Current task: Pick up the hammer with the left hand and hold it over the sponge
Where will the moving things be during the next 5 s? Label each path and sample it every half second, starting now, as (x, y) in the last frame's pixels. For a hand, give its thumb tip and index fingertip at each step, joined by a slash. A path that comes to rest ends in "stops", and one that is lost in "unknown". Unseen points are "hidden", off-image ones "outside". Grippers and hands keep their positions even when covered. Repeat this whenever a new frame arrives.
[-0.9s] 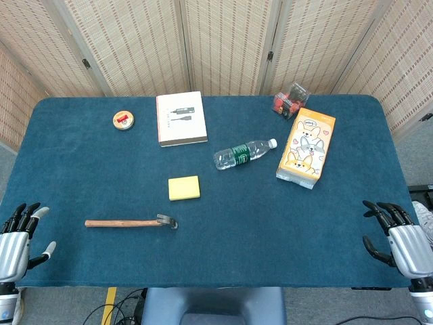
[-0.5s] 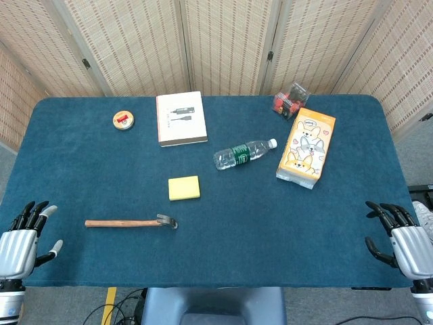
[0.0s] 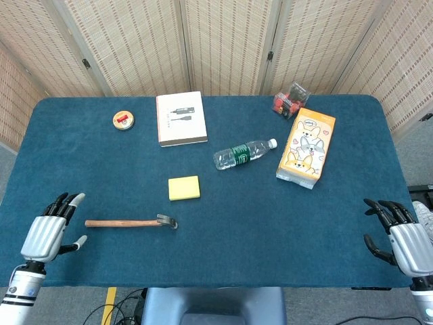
wooden-handled claw hammer: (133, 223) (133, 223) (133, 223) (133, 223) (133, 223) (133, 223) (133, 223) (133, 223) (130, 223) (130, 221) (135, 208)
left robot hand: (85, 237)/(84, 195) (120, 236)/(131, 197) (136, 236)/(143, 205) (143, 232)/(148, 210) (142, 230)/(149, 213) (142, 231)/(150, 215) (143, 230)/(151, 217) (143, 228)/(149, 217) (143, 227)/(147, 218) (145, 225)/(149, 214) (150, 212)/(155, 203)
right robot hand: (365, 235)/(364, 200) (368, 237)/(367, 201) (370, 236)/(369, 201) (371, 237)/(370, 201) stops

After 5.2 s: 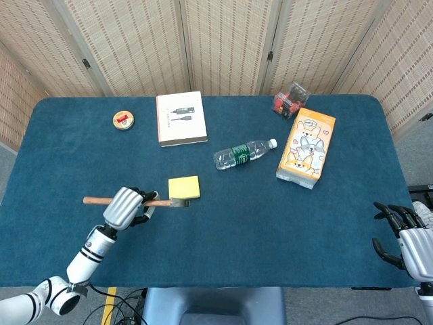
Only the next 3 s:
wooden-handled claw hammer: (137, 202) (135, 190) (134, 187) (135, 187) (137, 190) (129, 198) (133, 223)
left robot hand: (153, 207)/(158, 198) (150, 195)/(154, 187) (149, 190)/(153, 182) (152, 190)/(155, 182) (153, 193)/(156, 185) (145, 201)/(149, 192) (140, 226)/(149, 201)

